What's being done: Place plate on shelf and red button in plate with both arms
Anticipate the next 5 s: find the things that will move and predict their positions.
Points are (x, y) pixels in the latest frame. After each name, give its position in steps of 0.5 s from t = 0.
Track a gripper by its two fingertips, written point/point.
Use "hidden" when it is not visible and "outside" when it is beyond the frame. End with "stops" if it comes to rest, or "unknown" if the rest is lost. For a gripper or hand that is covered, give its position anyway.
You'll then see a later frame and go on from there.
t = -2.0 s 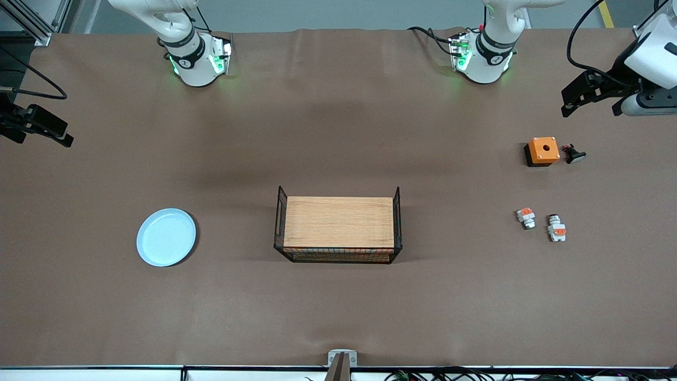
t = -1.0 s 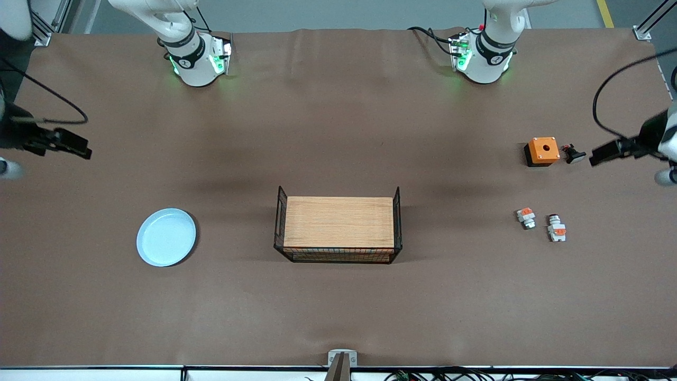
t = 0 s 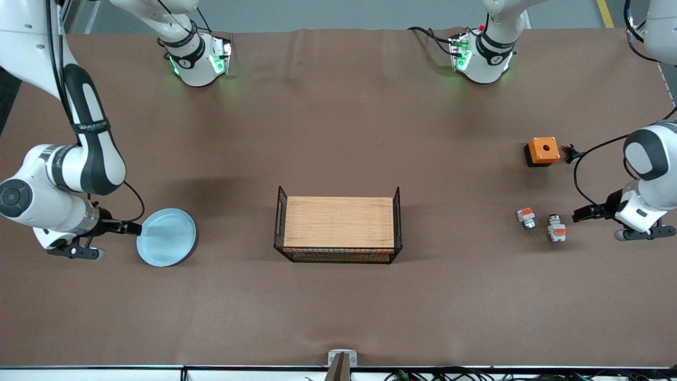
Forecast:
light blue plate: (166, 237) (166, 237) (167, 237) (167, 237) (165, 237) (162, 236) (166, 198) (223, 152) (284, 157) (329, 185) (336, 202)
red push button with white body: (556, 228) (556, 228) (556, 228) (558, 226) (566, 216) (575, 207) (587, 193) (581, 181) (569, 173) (552, 169) (532, 164)
robot's left gripper: (576, 219)/(604, 217) (562, 223)/(587, 220) (554, 231)/(576, 228) (546, 236)/(564, 233) (549, 236)/(560, 234) (568, 219)/(580, 218) (582, 206)/(595, 204) (576, 195)/(590, 192) (568, 188)/(583, 183) (551, 186)/(565, 180) (531, 182)/(544, 176)
robot's right gripper: (108, 229)/(137, 233) (123, 233)/(148, 236) (132, 234)/(151, 236) (141, 235)/(148, 235) (143, 236)/(143, 236) (131, 239)/(132, 239) (130, 194)/(131, 194) (183, 131)/(184, 131) (281, 117)/(281, 117) (321, 150)/(322, 151) (333, 167)/(333, 168)

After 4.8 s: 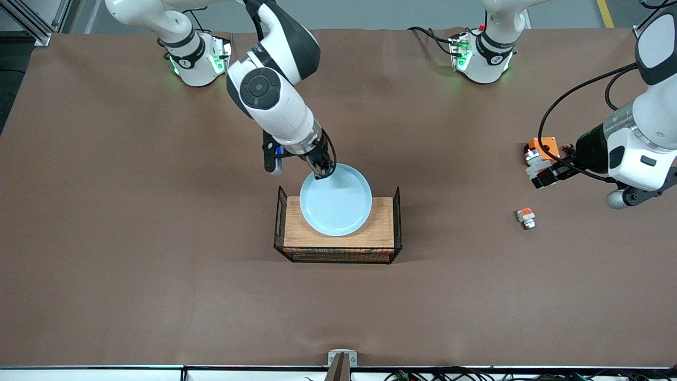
light blue plate: (335, 200) (337, 205) (338, 212) stops
red push button with white body: (536, 165) (522, 162) (486, 157) (450, 162) (413, 167) (378, 180) (355, 193) (346, 202) (348, 209) stops
robot's left gripper: (536, 184)/(550, 177) (521, 180)/(535, 173) (485, 174)/(498, 165) (439, 174)/(451, 164) (413, 183)/(422, 172) (382, 196)/(390, 184) (356, 210)/(363, 198) (348, 216)/(356, 205) (347, 223)/(361, 201) (440, 207)/(467, 183) (560, 176)/(597, 160)
robot's right gripper: (330, 166)/(330, 167) (334, 171)/(334, 173) (334, 180)/(334, 181) (333, 183)/(334, 188) (328, 167)/(333, 193) (285, 109)/(303, 141) (183, 93)/(210, 114) (110, 107)/(141, 119) (74, 114)/(110, 122) (37, 111)/(79, 117) (25, 110)/(67, 117)

